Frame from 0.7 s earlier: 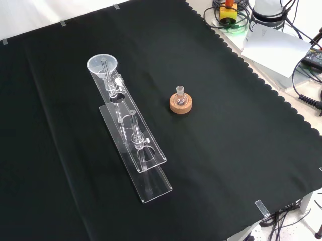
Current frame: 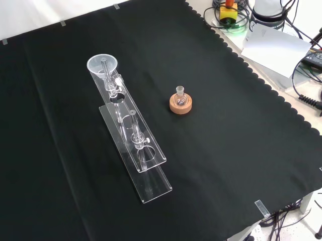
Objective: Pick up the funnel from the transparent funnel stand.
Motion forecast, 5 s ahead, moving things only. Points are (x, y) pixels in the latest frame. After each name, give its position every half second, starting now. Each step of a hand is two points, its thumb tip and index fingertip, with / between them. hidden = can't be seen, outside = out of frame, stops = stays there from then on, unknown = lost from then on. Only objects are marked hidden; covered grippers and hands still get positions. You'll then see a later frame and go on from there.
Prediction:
white five-fingered robot hand: outside outside outside outside outside outside (117, 52)/(73, 45) (122, 63)/(75, 58) (124, 68)/(76, 65) (123, 70)/(77, 68) (121, 69)/(78, 69)

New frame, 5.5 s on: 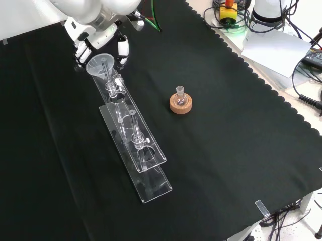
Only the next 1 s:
translucent plastic funnel: (101, 67) (101, 57) (101, 44)
white five-fingered robot hand: (119, 69)/(79, 70) (118, 59)/(79, 57) (117, 48)/(77, 43)

